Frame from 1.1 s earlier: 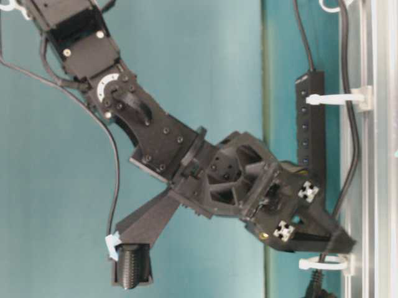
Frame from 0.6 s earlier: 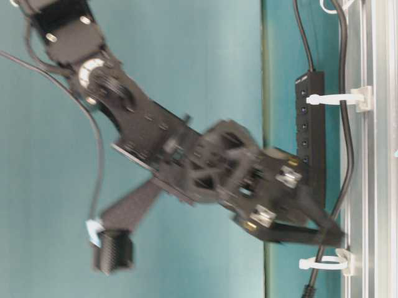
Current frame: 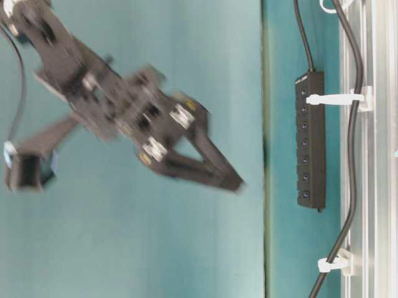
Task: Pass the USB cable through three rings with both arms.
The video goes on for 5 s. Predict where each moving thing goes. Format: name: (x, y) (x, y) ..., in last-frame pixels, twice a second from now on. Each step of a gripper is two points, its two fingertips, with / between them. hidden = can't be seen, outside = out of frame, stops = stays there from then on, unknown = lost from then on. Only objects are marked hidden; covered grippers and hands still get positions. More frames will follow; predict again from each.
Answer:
black USB cable: (351, 155) (347, 159) (343, 163) stops
black robot gripper: (243, 184)/(238, 189) (194, 148)/(188, 153) (145, 111)/(138, 116) (131, 87)/(123, 91) (130, 84)/(123, 90) (134, 82)/(127, 88) (139, 80)/(131, 86) (144, 77)/(136, 83) stops

